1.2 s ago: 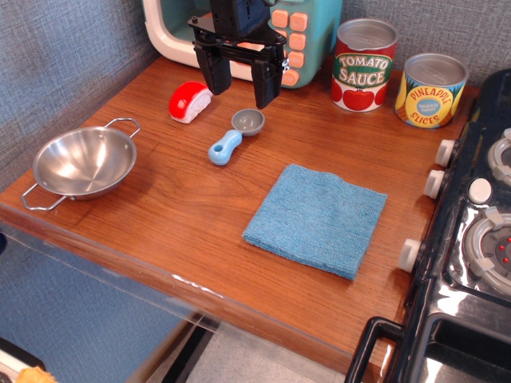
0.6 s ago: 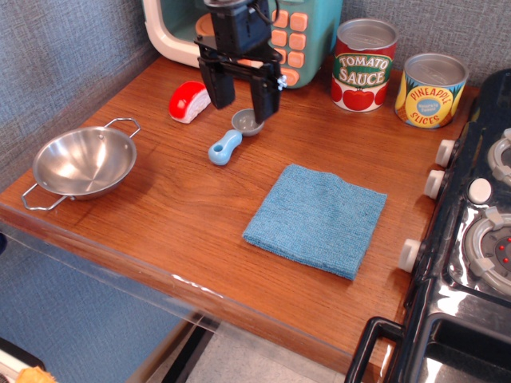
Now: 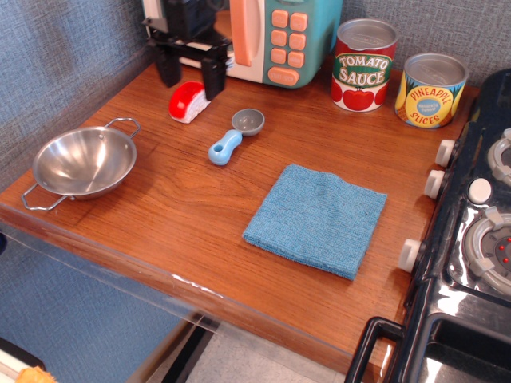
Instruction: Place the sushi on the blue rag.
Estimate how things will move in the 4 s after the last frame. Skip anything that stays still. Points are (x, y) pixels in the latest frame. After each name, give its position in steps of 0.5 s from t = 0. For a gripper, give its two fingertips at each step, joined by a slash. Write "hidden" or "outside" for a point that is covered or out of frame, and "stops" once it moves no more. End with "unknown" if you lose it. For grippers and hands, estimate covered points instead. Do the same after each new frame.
red and white toy sushi: (190, 101) (188, 102) (175, 99) (180, 104) (208, 102) (278, 133) (307, 173) (319, 199) (324, 212)
black robot gripper: (170, 85)/(212, 98) (152, 87)/(194, 98) (151, 99)/(192, 107) (166, 111)/(198, 119) (194, 109)/(227, 116) (263, 142)/(299, 150) (289, 181)/(328, 191) (295, 206)/(340, 217) (294, 211)/(350, 226)

